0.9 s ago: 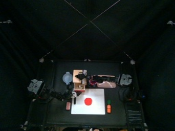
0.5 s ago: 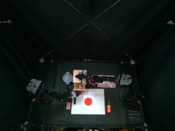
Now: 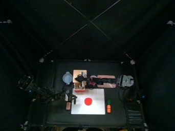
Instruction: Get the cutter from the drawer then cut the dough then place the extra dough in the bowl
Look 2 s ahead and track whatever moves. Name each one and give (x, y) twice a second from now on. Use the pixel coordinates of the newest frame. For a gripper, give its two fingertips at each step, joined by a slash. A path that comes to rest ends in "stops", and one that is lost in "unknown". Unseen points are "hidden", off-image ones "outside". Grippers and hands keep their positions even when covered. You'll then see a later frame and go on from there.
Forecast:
left gripper: (77, 98)/(77, 97) (74, 91)/(74, 90) (74, 87)/(74, 86) stops
right gripper: (75, 78)/(75, 79) (78, 85)/(78, 86) (79, 85)/(79, 88) stops

